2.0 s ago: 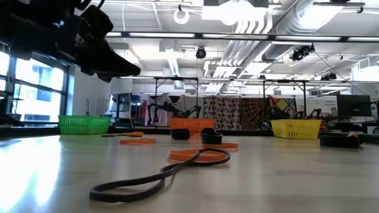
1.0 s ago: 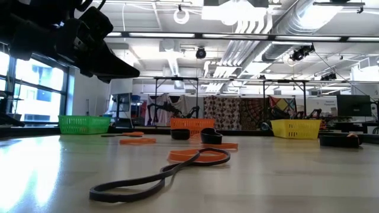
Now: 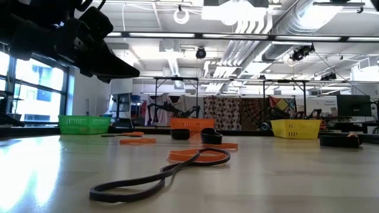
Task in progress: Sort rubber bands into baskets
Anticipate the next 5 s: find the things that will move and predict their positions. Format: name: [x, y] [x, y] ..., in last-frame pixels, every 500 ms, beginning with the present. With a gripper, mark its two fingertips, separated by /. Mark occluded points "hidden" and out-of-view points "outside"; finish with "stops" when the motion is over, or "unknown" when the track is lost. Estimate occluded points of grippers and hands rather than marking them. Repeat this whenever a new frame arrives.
wide black rubber band: hidden hidden hidden [370, 83] [292, 78] [287, 99] [292, 118] hidden hidden hidden hidden
robot's left gripper: [139, 74]/[139, 74] [138, 76]/[138, 76] [138, 76]/[138, 76] [138, 76]/[138, 76] [138, 76]/[138, 76] [138, 76]/[138, 76] [138, 76]/[138, 76] [138, 76]/[138, 76] [138, 76]/[138, 76] [116, 68]/[116, 68] outside
robot's right gripper: outside outside outside [365, 86]/[365, 86] [286, 72]/[286, 72] [289, 101]/[289, 101] [298, 121]/[298, 121] [299, 127]/[303, 125] [287, 107]/[287, 107] [257, 85]/[257, 85] [242, 70]/[242, 70]

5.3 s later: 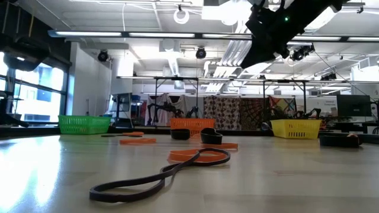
thin orange rubber band: hidden hidden hidden hidden hidden hidden [154, 67] [167, 86] [179, 104] [185, 112] hidden
robot's left gripper: outside outside outside outside outside [109, 72]/[109, 72] [154, 62]/[154, 62] [175, 79]/[175, 79] [179, 102]/[179, 102] [187, 108]/[187, 108] [184, 113]/[184, 113]
robot's right gripper: [242, 67]/[242, 67] [242, 67]/[242, 67] [242, 67]/[242, 67] [242, 67]/[242, 67] [242, 67]/[242, 67] [242, 67]/[242, 67] [241, 69]/[241, 69] [240, 81]/[240, 81] stops

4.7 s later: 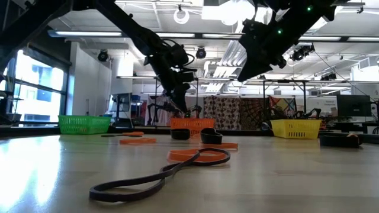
robot's left gripper: [185, 111]/[185, 111] [183, 114]/[183, 114] [186, 108]/[187, 108] [202, 99]/[202, 99] [207, 98]/[207, 98] [181, 88]/[181, 88] [152, 76]/[152, 76] [144, 73]/[144, 73] [144, 77]/[144, 77] stops
robot's right gripper: [239, 81]/[239, 81] [239, 81]/[239, 81] [239, 81]/[239, 81] [239, 81]/[239, 81] [237, 78]/[237, 78] [233, 75]/[233, 75] [232, 69]/[232, 69] [234, 88]/[235, 91] [216, 124]/[221, 124] [215, 128]/[222, 128] [215, 143]/[221, 143]

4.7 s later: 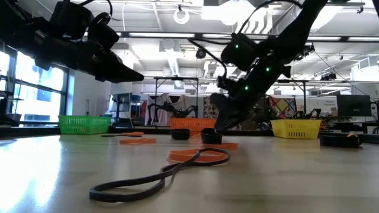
thin orange rubber band: hidden hidden [206, 119] [191, 91] [182, 82] [175, 78] [150, 80] [113, 90] [89, 102] [89, 113] hidden
robot's left gripper: [143, 78]/[143, 78] [139, 81]/[139, 81] [139, 79]/[139, 79] [149, 77]/[149, 77] [165, 81]/[166, 77] [167, 84]/[168, 83] [149, 78]/[149, 78] [107, 91]/[107, 91] [82, 100]/[82, 100] [86, 112]/[86, 112] [87, 110]/[90, 112]
robot's right gripper: [215, 131]/[222, 131] [213, 139]/[215, 139] [204, 118]/[204, 118] [188, 89]/[188, 89] [176, 76]/[176, 76] [175, 75]/[175, 75] [178, 77]/[181, 77] [188, 86]/[191, 86] [191, 88]/[192, 88] [193, 92]/[194, 92] [195, 94]/[195, 93]

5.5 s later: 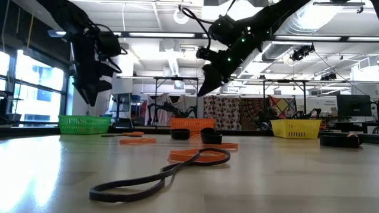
thin orange rubber band: hidden hidden hidden hidden hidden hidden hidden hidden hidden [187, 112] [174, 99]
robot's left gripper: [89, 103]/[92, 105] [120, 90]/[121, 90] [127, 86]/[127, 86] [127, 85]/[127, 85] [127, 85]/[127, 85] [126, 86]/[126, 86] [126, 86]/[127, 86] [127, 86]/[127, 86] [126, 87]/[127, 87] [126, 87]/[127, 87] [139, 81]/[139, 81]
robot's right gripper: [199, 96]/[200, 95] [189, 100]/[190, 100] [191, 120]/[194, 120] [192, 130]/[195, 130] [193, 131]/[195, 131] [197, 130]/[197, 130] [195, 127]/[196, 128] [193, 131]/[195, 132] [195, 132]/[195, 133] [191, 113]/[191, 113] [176, 95]/[176, 95]

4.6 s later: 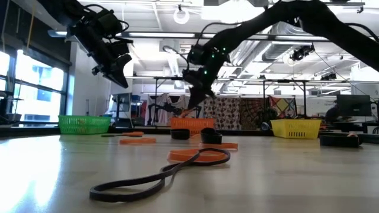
thin orange rubber band: [187, 112] [171, 96] [157, 92] [152, 89] stops
robot's left gripper: [126, 87]/[127, 87] [144, 80]/[144, 80] [148, 81]/[148, 80] [149, 82]/[149, 84] [146, 87]/[146, 87] [147, 86]/[147, 86] [149, 84]/[149, 84] [147, 86]/[147, 86] [146, 88]/[145, 88] [146, 88]/[145, 90] [149, 84]/[148, 86]
robot's right gripper: [189, 109]/[189, 109] [173, 94]/[173, 94] [159, 87]/[159, 87] [155, 84]/[155, 84] [153, 83]/[153, 83] [153, 83]/[153, 83] [151, 82]/[151, 82] [152, 83]/[152, 83] stops

